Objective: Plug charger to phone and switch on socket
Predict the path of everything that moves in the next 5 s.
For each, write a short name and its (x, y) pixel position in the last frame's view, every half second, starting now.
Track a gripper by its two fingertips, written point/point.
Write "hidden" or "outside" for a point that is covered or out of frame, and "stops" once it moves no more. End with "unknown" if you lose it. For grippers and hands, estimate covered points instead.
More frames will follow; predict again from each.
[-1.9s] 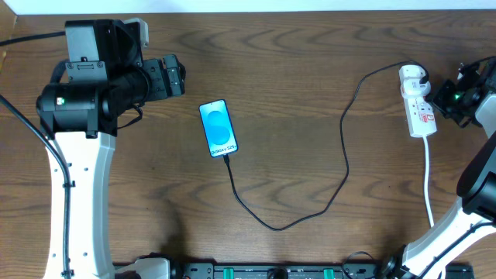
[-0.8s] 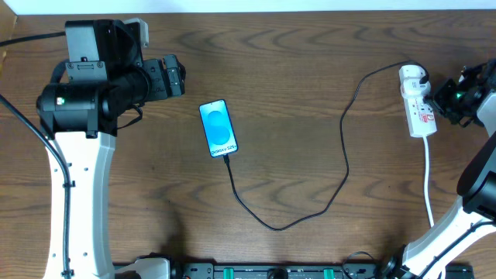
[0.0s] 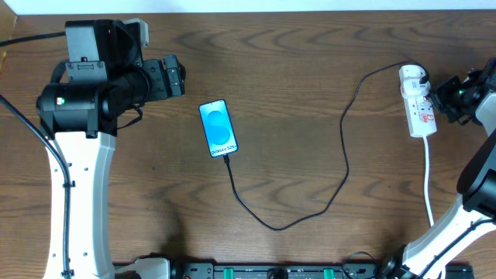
robot's right gripper: (430, 92)/(430, 92) (430, 92)/(430, 92) (429, 93)/(429, 93) (428, 95)/(428, 95) (427, 95)/(427, 95) (494, 85)/(494, 85) (412, 58)/(412, 58) (355, 125)/(397, 119) (356, 128)/(404, 122) (359, 94)/(407, 90) (369, 132)/(414, 129)

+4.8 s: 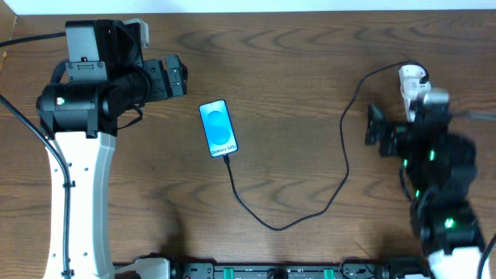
robot's left gripper: (143, 75)/(186, 71) (143, 75)/(186, 71) (143, 75)/(186, 71) (143, 75)/(186, 71) (143, 75)/(186, 71) (130, 99)/(178, 97) (134, 139)/(180, 141) (134, 154)/(178, 154) (137, 155)/(179, 154) stops
robot's right gripper: (370, 107)/(416, 104) (368, 151)/(411, 148) (367, 156)/(409, 154) stops

